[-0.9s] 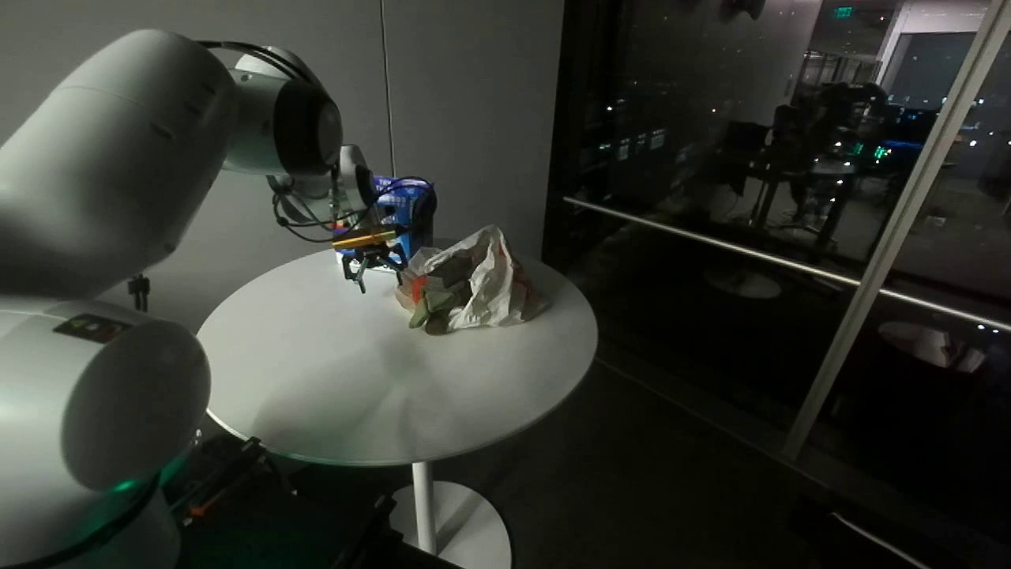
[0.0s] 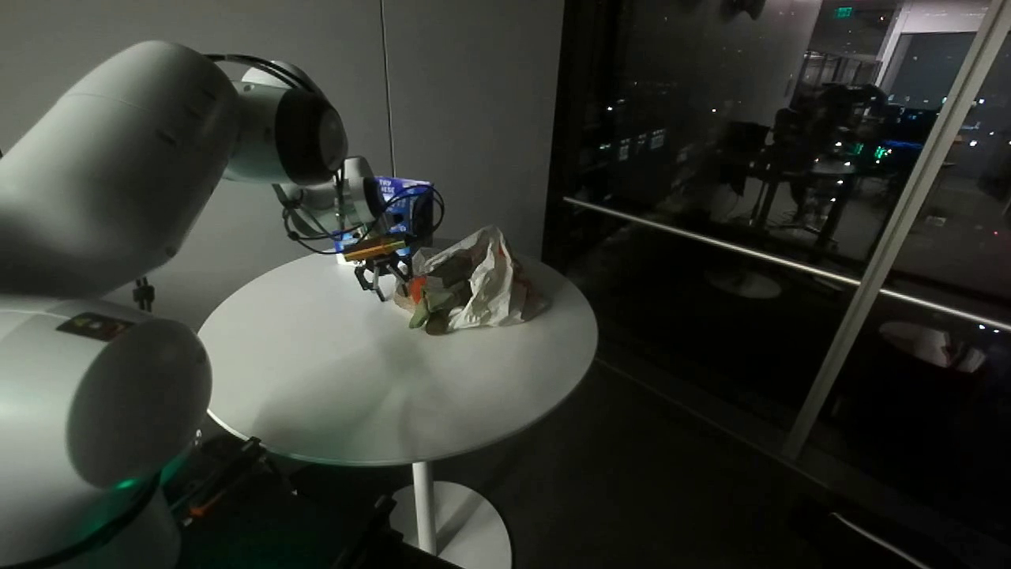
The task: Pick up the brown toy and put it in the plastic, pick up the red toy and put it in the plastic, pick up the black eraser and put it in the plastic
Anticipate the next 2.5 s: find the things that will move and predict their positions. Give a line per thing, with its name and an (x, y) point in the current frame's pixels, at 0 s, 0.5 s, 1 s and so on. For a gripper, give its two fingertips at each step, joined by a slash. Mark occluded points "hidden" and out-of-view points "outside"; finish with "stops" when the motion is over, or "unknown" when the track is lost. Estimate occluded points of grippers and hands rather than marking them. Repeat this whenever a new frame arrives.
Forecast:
gripper: (407, 294)/(385, 300) (401, 294)/(398, 295) (404, 292)/(400, 294) (402, 279)/(398, 281) (384, 282)/(380, 282) (375, 268)/(371, 269)

